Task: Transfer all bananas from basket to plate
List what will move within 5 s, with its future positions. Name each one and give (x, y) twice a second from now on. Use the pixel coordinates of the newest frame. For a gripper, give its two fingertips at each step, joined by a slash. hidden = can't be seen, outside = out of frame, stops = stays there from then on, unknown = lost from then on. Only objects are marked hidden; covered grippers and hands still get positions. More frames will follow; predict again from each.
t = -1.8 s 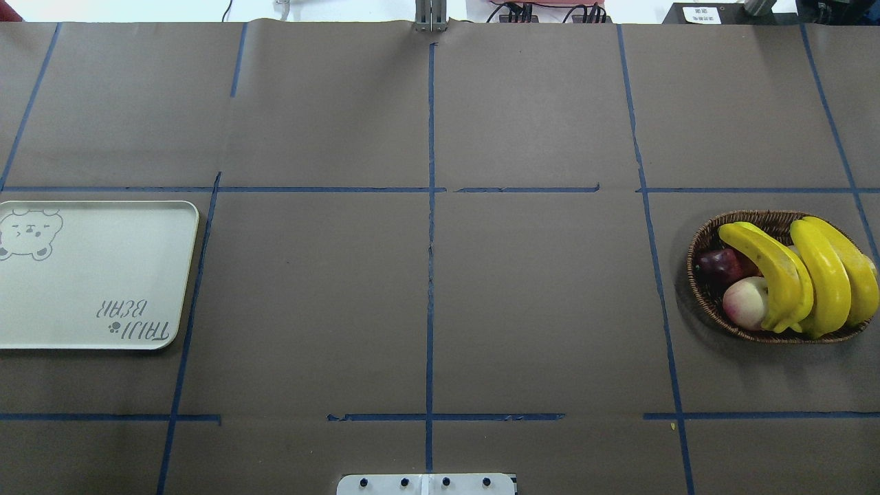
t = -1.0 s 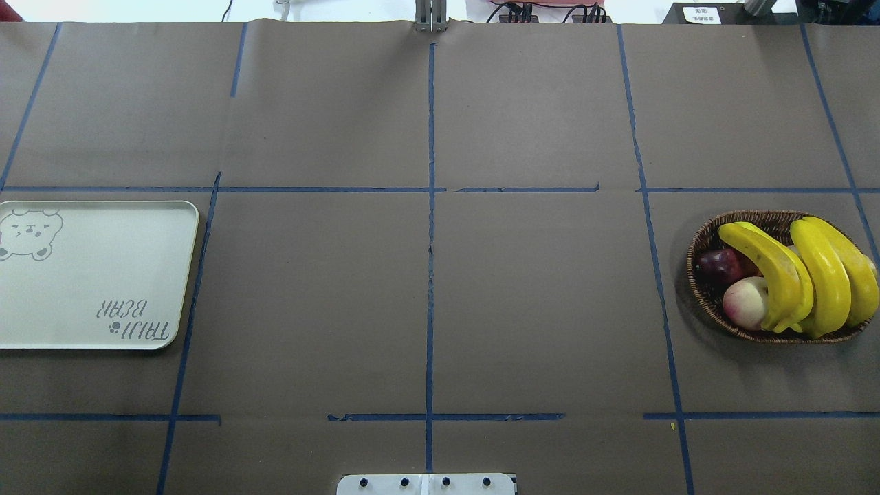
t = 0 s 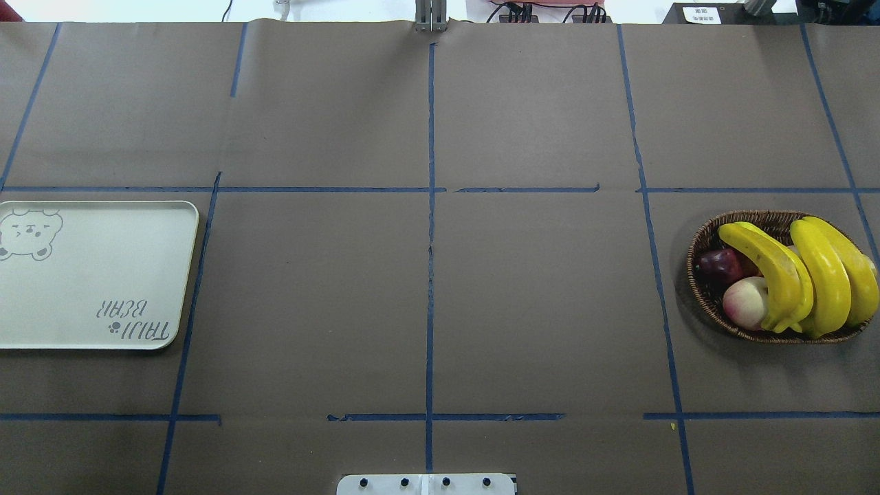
robot's right gripper: outside outside outside outside outside (862, 177)/outside (775, 212)/(829, 216) (741, 248)/(791, 253) (752, 265)/(803, 270) (756, 270)/(808, 275) (752, 275)/(804, 280)

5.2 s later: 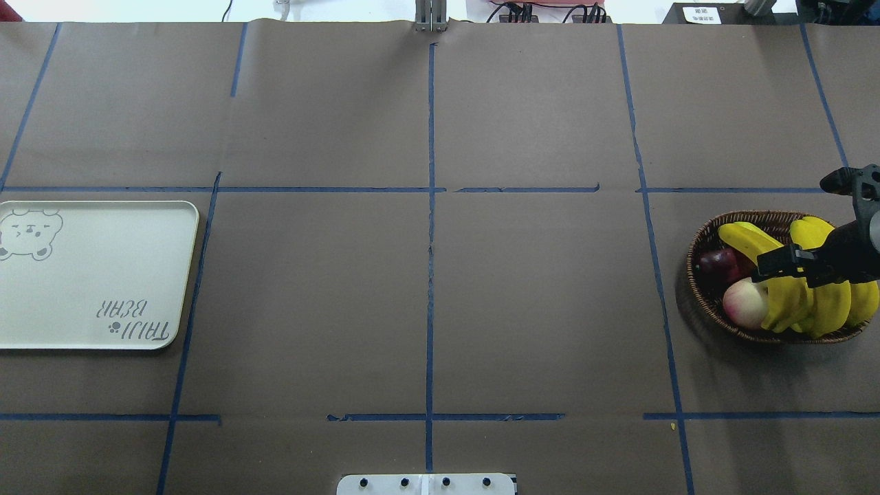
yellow banana: (771, 268) (770, 268) (768, 267) (767, 255) (712, 233) (616, 237) (500, 263) (444, 278) (422, 282) stops
robot's left gripper: outside outside outside outside outside (116, 181)/(156, 151) (280, 206)/(310, 156) (346, 220)/(375, 165) (365, 246)/(395, 193) (385, 254)/(415, 203) (394, 259)/(422, 214)
robot's right gripper: (752, 277)/(804, 281) (755, 275)/(801, 279) (763, 273)/(784, 275) (766, 261)/(787, 262) (677, 225)/(696, 230) (606, 247)/(624, 252) (497, 270)/(516, 275) (419, 295)/(440, 299) (412, 295)/(433, 299) stops

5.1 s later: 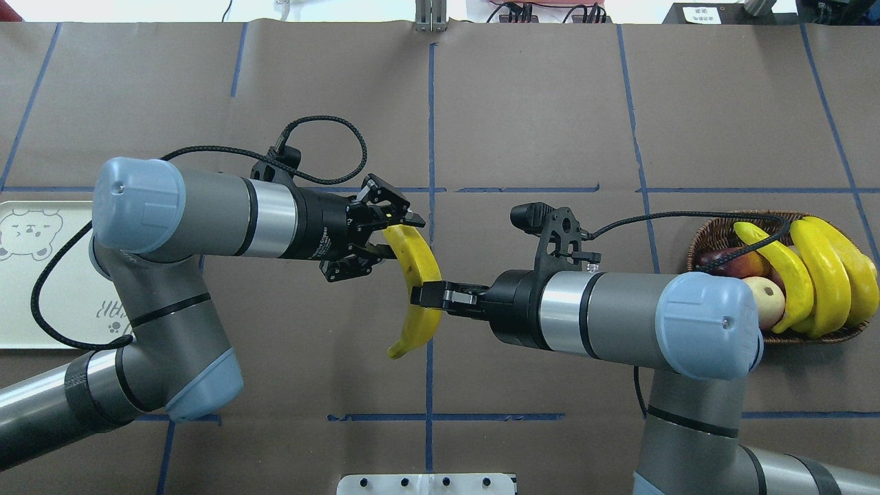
yellow banana: (418, 282) (415, 281) (392, 274) (337, 265) (183, 272) (38, 281) (24, 270) (16, 261) (23, 262) stops
robot's left gripper: (396, 257)/(422, 216) (403, 247)/(414, 228) (384, 241)/(395, 224) (281, 229)/(296, 216) (124, 252)/(142, 245) (37, 255)/(57, 249) (9, 239)/(29, 234) (7, 231)/(45, 223) (12, 228)/(66, 215) (38, 211)/(89, 193) (60, 205)/(109, 184)
robot's right gripper: (412, 295)/(433, 299) (403, 292)/(443, 300) (411, 289)/(462, 301) (471, 253)/(526, 270) (558, 236)/(615, 245) (635, 226)/(691, 229) (663, 218)/(718, 222) (671, 215)/(726, 220) (738, 248)/(794, 241) (827, 270)/outside (836, 279)/outside

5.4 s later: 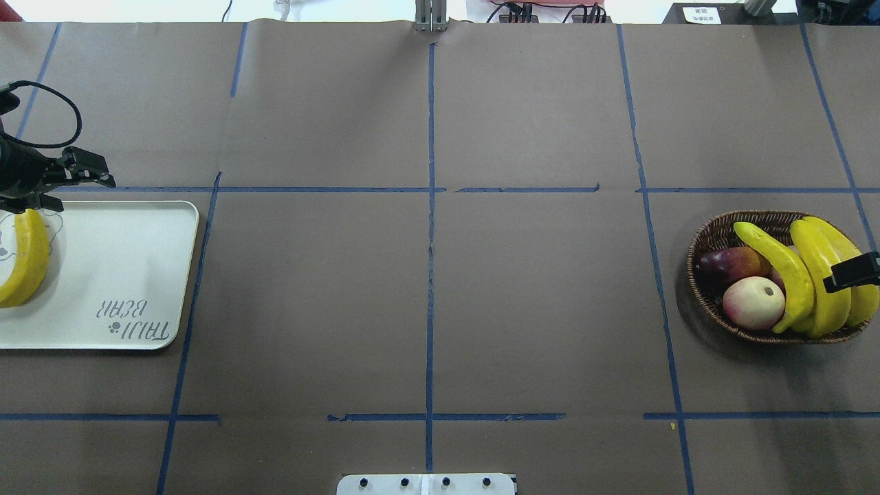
yellow banana: (825, 276) (825, 276) (825, 276) (827, 276) (825, 271) (844, 249) (752, 208) (561, 217) (467, 243) (429, 278) (426, 279)
robot's left gripper: (63, 205)/(112, 184) (63, 206)/(112, 185) (63, 206)/(112, 185) (64, 206)/(112, 185) (63, 207)/(112, 186) (64, 206)/(113, 185) (142, 197)/(185, 170) (261, 180)/(293, 137) (349, 201)/(379, 148) (394, 226)/(428, 173) (423, 258)/(457, 210)
robot's right gripper: (821, 291)/(877, 290) (813, 297)/(869, 296) (810, 295)/(865, 294) (815, 295)/(841, 294) (816, 290)/(838, 290) (834, 272)/(856, 271) (678, 214)/(699, 215) (503, 233)/(525, 238) (431, 285)/(453, 288) (410, 305)/(433, 307) (408, 305)/(431, 307)

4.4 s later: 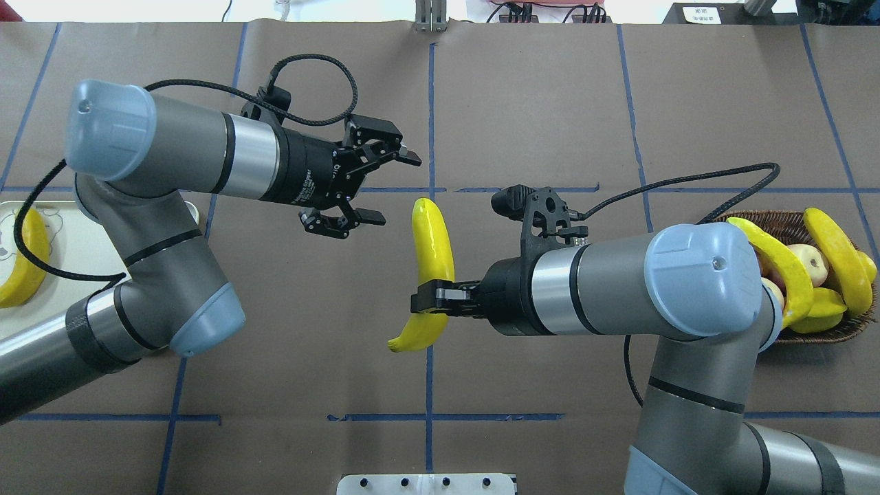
yellow banana: (430, 278) (427, 279) (422, 276) (418, 273) (360, 250) (212, 264) (102, 270) (69, 262) stops
robot's left gripper: (383, 216)/(416, 162) (418, 254)/(453, 203) (436, 254)/(456, 226) (437, 250)/(451, 232) (372, 221)/(387, 205) (199, 233)/(217, 226) (109, 242)/(128, 238) (75, 235)/(96, 232) (51, 229)/(98, 227) (29, 209)/(82, 201) (35, 198)/(90, 189)
robot's right gripper: (412, 304)/(435, 306) (408, 305)/(432, 307) (408, 303)/(432, 306) (398, 298)/(450, 307) (439, 274)/(497, 288) (564, 235)/(620, 245) (689, 240)/(742, 237) (717, 238)/(770, 234) (758, 240)/(813, 233) (805, 264)/(861, 253) (858, 269)/outside

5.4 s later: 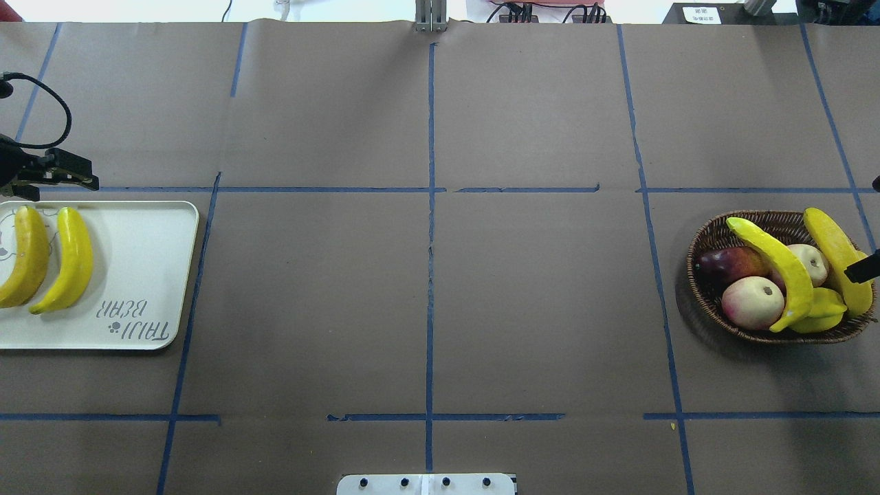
yellow banana: (843, 258) (843, 258) (843, 258) (846, 256) (858, 244) (838, 209) (715, 207) (542, 225) (482, 257) (452, 269) (430, 276)
robot's left gripper: (39, 195)/(95, 185) (41, 196)/(97, 186) (45, 194)/(100, 185) (45, 194)/(100, 185) (45, 194)/(100, 185) (48, 192)/(102, 183) (85, 181)/(137, 163) (197, 179)/(241, 147) (319, 205)/(356, 163) (395, 230)/(431, 185) (421, 251)/(457, 209)
robot's right gripper: (850, 276)/outside (838, 289)/outside (843, 290)/outside (849, 283)/(868, 273) (857, 274)/(877, 264) (854, 246)/(874, 238) (705, 199)/(725, 200) (523, 246)/(544, 249) (456, 292)/(476, 293) (421, 305)/(442, 305) (413, 306)/(434, 306)

